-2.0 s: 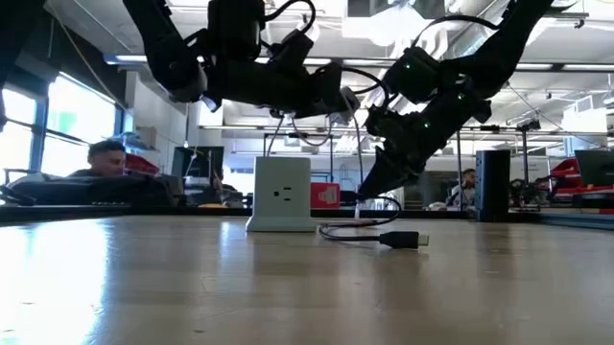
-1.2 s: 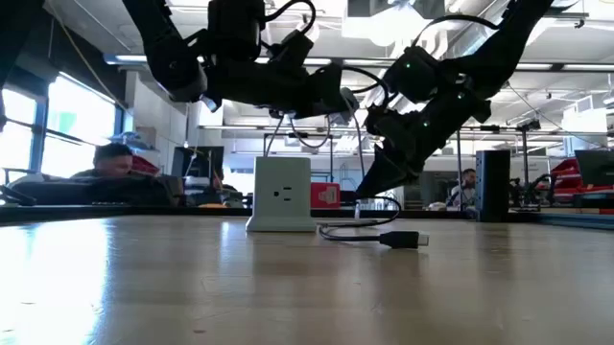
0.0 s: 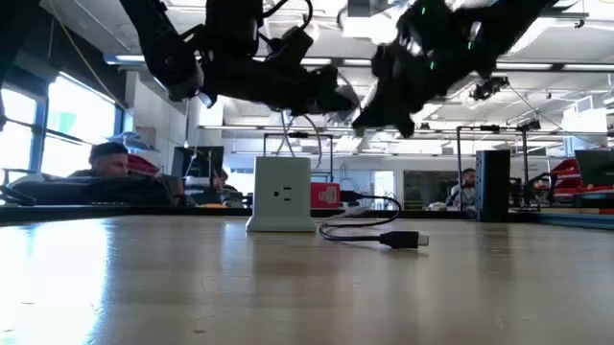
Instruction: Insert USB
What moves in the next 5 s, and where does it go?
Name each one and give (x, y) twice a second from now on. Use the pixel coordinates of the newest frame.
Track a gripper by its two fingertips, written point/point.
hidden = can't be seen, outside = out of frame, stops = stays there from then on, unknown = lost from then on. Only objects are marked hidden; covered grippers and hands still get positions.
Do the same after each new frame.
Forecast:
gray charger block: (345, 103) (358, 95) (327, 60) (297, 24) (291, 23) (291, 30) (291, 39) (286, 58) (282, 77) (286, 74) (293, 85)
white USB cable: (313, 166) (339, 174) (347, 170) (356, 166) (361, 162) (364, 158) (365, 158) (357, 170) (349, 182) (348, 185) (349, 188)
left gripper: (353, 105)/(358, 103) (366, 98)/(365, 94) (333, 59)/(333, 56) (300, 20)/(302, 17) (296, 20)/(296, 17) (299, 30)/(297, 27) (300, 42)/(296, 38) (295, 62)/(292, 57) (291, 82)/(287, 77) (296, 78)/(291, 74) (303, 89)/(298, 84)
right gripper: (351, 125)/(355, 127) (365, 47)/(367, 50) (366, 46)/(369, 49) (368, 44)/(371, 47) (367, 31)/(370, 33) (366, 14)/(369, 14) (359, 4)/(363, 4) (331, 23)/(334, 25) (303, 42)/(306, 45) (299, 55)/(302, 58) (303, 58)/(306, 61)

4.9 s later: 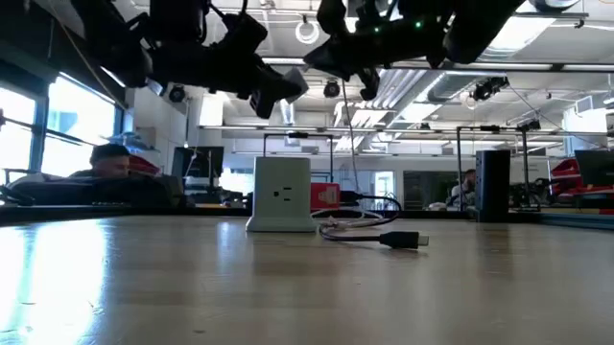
gray charger block: (293, 85) (295, 81) (295, 78) (295, 74) (295, 74) (297, 75) (299, 76) (304, 82) (307, 73) stops
left gripper: (302, 90)/(297, 85) (304, 84)/(299, 80) (304, 81)/(299, 78) (304, 77)/(299, 73) (304, 77)/(299, 73) (306, 79)/(301, 75) (308, 78)/(303, 74) (314, 85)/(309, 82) (317, 74)/(313, 70) stops
right gripper: (303, 58)/(306, 61) (302, 58)/(305, 61) (302, 56)/(305, 58) (301, 50)/(304, 53) (301, 51)/(304, 54) (300, 53)/(303, 56) (301, 55)/(304, 58) (305, 62)/(308, 65) (305, 48)/(308, 51) (302, 43)/(305, 46) (303, 43)/(305, 46)

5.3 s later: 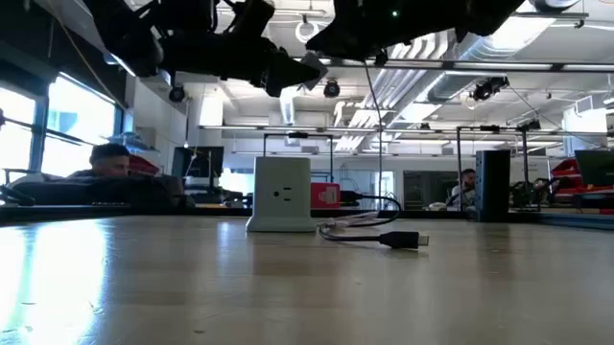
gray charger block: (311, 72) (311, 72) (311, 71) (312, 71) (313, 72) (312, 74) (310, 74) (308, 83) (307, 95) (331, 170) (347, 217)
white USB cable: (361, 180) (365, 179) (365, 179) (366, 179) (366, 179) (365, 179) (365, 180) (364, 183) (362, 185) (357, 208) (353, 224)
right gripper: (306, 44)/(309, 47) (310, 43)/(313, 46) (307, 43)/(310, 46) (306, 43)/(309, 46) (306, 45)/(309, 48) (308, 46)/(310, 49) (309, 48)/(312, 52) (310, 51)/(317, 55) (313, 52)/(324, 57) (316, 63)/(335, 69) (323, 90)/(344, 97)

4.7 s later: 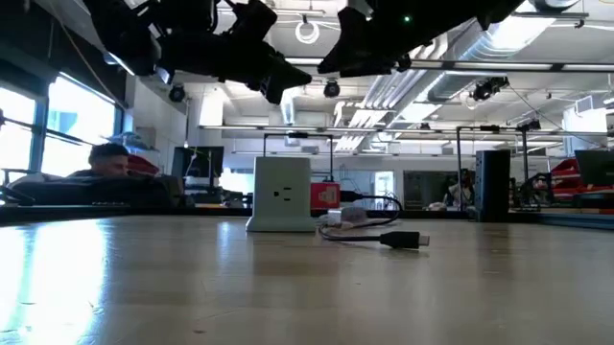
gray charger block: (347, 217) (347, 217) (347, 217) (347, 217) (348, 217) (351, 217) (359, 217) (369, 213) (404, 140) (411, 109) (400, 99)
white USB cable: (353, 223) (353, 224) (353, 224) (353, 224) (353, 224) (352, 223) (352, 223) (349, 221) (358, 195) (355, 182) (347, 178)
left gripper: (313, 79)/(307, 78) (317, 80)/(311, 78) (313, 92)/(307, 90) (315, 92)/(309, 90) (317, 94)/(311, 92) (317, 99)/(311, 96) (318, 99)/(312, 96) (305, 87)/(300, 84) (308, 89)/(302, 87) (320, 88)/(314, 83) (355, 70)/(356, 56)
right gripper: (318, 70)/(340, 76) (327, 103)/(346, 111) (326, 144)/(345, 149) (329, 161)/(350, 166) (331, 181)/(354, 185) (334, 204)/(357, 208) (340, 220)/(367, 218) (355, 218)/(375, 213) (390, 149)/(408, 140) (395, 106)/(414, 106) (385, 90)/(402, 97)

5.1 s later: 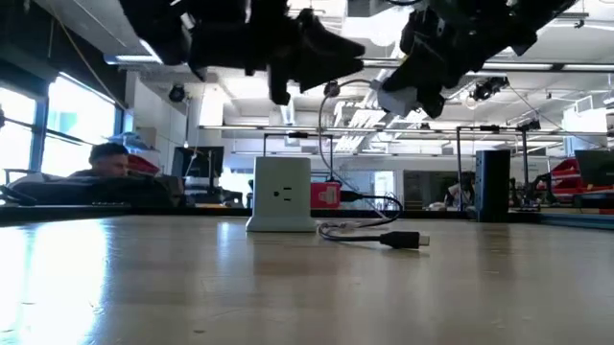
gray charger block: (397, 99) (402, 85) (411, 86) (408, 81) (398, 70) (384, 81) (375, 103) (376, 106) (376, 109) (375, 119) (376, 119)
white USB cable: (345, 177) (346, 174) (351, 173) (348, 172) (334, 168) (324, 174) (320, 183) stops
left gripper: (364, 66)/(366, 49) (398, 82)/(396, 58) (423, 96)/(409, 64) (421, 89)/(410, 68) (411, 77)/(401, 60) (398, 83)/(391, 76) (389, 103)/(383, 100) (390, 104)/(384, 102) (389, 108)/(383, 105) (388, 119)/(382, 116) (390, 119)/(385, 115)
right gripper: (382, 88)/(399, 97) (389, 73)/(407, 85) (396, 74)/(414, 85) (399, 74)/(417, 82) (417, 79)/(430, 75) (442, 98)/(458, 92) (466, 129)/(487, 123) (470, 137)/(482, 131) (468, 136)/(478, 136) (486, 143)/(504, 147) (488, 151)/(510, 153)

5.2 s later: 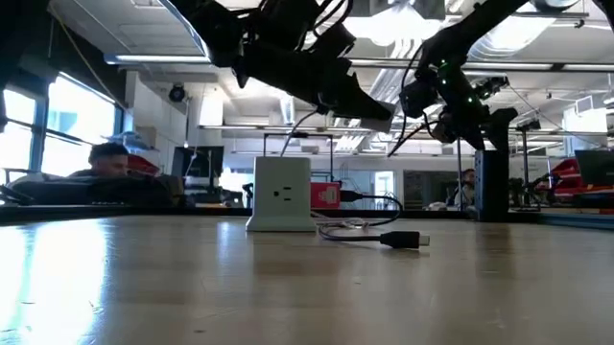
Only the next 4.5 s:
gray charger block: (378, 116) (378, 116) (378, 117) (373, 124) (369, 125) (378, 134) (374, 156) (361, 168) (359, 162) (357, 158)
white USB cable: (320, 187) (320, 187) (320, 187) (319, 189) (316, 188) (320, 193) (320, 200) (316, 203) stops
black power strip tower: (492, 186) (490, 186) (491, 185) (482, 179) (464, 176) (442, 170) (423, 165) (412, 164) stops
left gripper: (392, 116)/(387, 112) (392, 116)/(387, 112) (392, 116)/(387, 112) (386, 125)/(381, 121) (382, 126)/(376, 121) (392, 134)/(386, 130) (387, 157)/(381, 152) (374, 169)/(369, 164) (371, 162)/(366, 158) (369, 158)/(365, 154)
right gripper: (482, 153)/(505, 154) (478, 154)/(500, 156) (480, 164)/(498, 167) (471, 158)/(488, 163) (456, 147)/(472, 153) (440, 138)/(455, 144) (426, 131)/(442, 136) (418, 129)/(434, 133) (414, 129)/(431, 134) (412, 129)/(429, 134)

